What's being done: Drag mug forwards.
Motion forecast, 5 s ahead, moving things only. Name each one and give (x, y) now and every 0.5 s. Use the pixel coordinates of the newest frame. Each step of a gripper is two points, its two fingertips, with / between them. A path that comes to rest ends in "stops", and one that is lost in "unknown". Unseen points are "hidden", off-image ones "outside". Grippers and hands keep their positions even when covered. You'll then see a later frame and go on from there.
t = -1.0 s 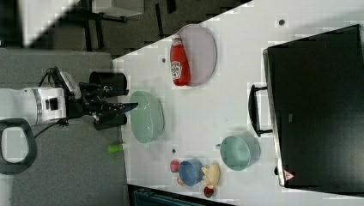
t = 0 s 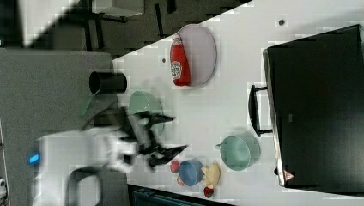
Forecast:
green mug: (239, 152) (239, 152) (239, 152) (238, 145) (234, 128) (230, 111) (232, 93) (234, 77) (234, 71) (233, 65) (233, 63)
black robot gripper: (175, 118)/(188, 146) (201, 122)/(209, 143) (227, 125)/(229, 141) (240, 121)/(239, 131) (236, 106)/(236, 113) (233, 91)/(232, 95) (236, 73)/(235, 78) (238, 57)/(236, 63) (228, 51)/(229, 65) (219, 44)/(221, 67) (199, 51)/(204, 76)

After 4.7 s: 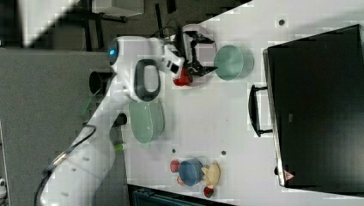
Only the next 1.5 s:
black robot gripper: (215, 42)/(218, 68) (186, 59)/(194, 83) (160, 82)/(171, 105) (136, 113)/(149, 138)

